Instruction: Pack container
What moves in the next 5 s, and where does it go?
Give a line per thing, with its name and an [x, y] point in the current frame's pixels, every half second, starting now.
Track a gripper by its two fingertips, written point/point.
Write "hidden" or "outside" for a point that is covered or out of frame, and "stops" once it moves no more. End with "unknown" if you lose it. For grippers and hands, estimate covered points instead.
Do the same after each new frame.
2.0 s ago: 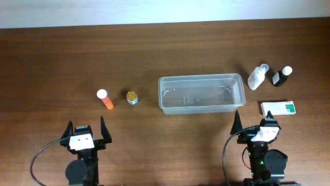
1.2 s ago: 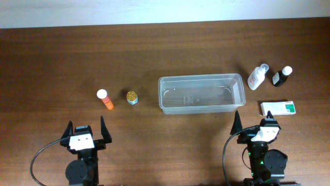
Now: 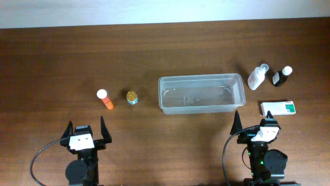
robot's right gripper: [237, 111]/[264, 112] [233, 112]/[260, 111] [258, 106]/[291, 109] [269, 83]/[304, 90] [307, 81]/[329, 103] [298, 95]/[308, 120] [303, 101]/[313, 126] [291, 95]/[298, 119] [283, 97]/[290, 120] [276, 97]/[283, 119] [274, 98]/[280, 120]

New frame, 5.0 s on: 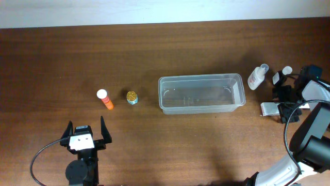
white and green box: [278, 108] [278, 108] [278, 108] [279, 112] [262, 96] [245, 79] [206, 79] [206, 92] [205, 96] stops
robot's right gripper: [274, 98]/[280, 120] [273, 100]/[279, 121] [273, 103]/[278, 119] [273, 108]/[276, 117] [282, 104]/[286, 114] [249, 75]/[256, 82] [201, 80]/[211, 82] [200, 85]/[210, 85] [198, 81]/[218, 80] [246, 64]/[272, 69] [247, 71]/[272, 69]

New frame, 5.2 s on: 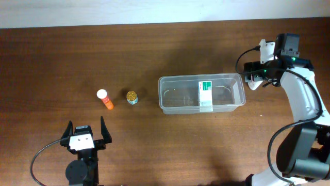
white bottle with clear cap: [257, 77] [257, 77] [257, 77] [257, 77] [261, 72] [256, 72] [246, 76] [238, 78] [235, 81] [233, 82] [231, 84]
robot's right gripper: [245, 72]/[269, 70] [249, 72]/[271, 70] [253, 71]/[263, 70] [255, 70]/[261, 70] [259, 69]/[263, 69] [264, 68]/[268, 69] [240, 70]/[243, 70] [238, 70]/[241, 70] [234, 75]/[238, 75] [232, 74]/[236, 75] [231, 78]/[234, 79]

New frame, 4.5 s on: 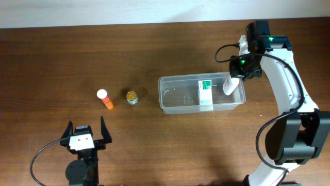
robot's right gripper: [232, 74]/[236, 75] [231, 78]/[234, 79] [229, 78]/[235, 78] [225, 70]/[247, 70] [277, 52]/[307, 58] [279, 67]/[305, 67] [277, 75]/[297, 75] [275, 75]/[291, 75] [274, 73]/[289, 73] [274, 74]/[288, 74] [275, 76]/[284, 76]

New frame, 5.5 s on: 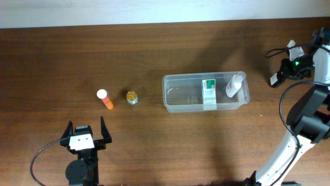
dark bottle with white cap: [279, 78] [272, 74] [254, 75] [236, 76] [230, 85] [226, 91] [225, 94] [224, 97] stops
robot's right gripper: [278, 76]/[282, 76] [290, 61]/[294, 62] [259, 60]/[264, 60] [233, 76]/[237, 76] [227, 83]/[232, 83] [224, 90]/[230, 90] [223, 93]/[228, 93] [221, 95]/[229, 95] [223, 87]/[231, 88] [253, 62]/[283, 67] [291, 69]/[318, 84]

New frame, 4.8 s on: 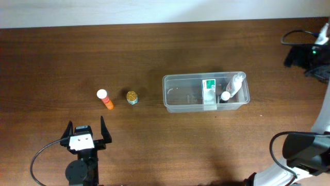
robot's left gripper: [72, 122]/[101, 117] [72, 122]/[101, 117] [72, 122]/[100, 117] [76, 105]/[109, 110] [106, 51]/[129, 66] [130, 59]/[157, 69] [126, 76]/[150, 82] [115, 79]/[139, 81] [123, 89]/[145, 94] [122, 96]/[144, 101] [122, 95]/[144, 100]
robot's right gripper: [288, 66]/[316, 79] [287, 74]/[313, 88] stops

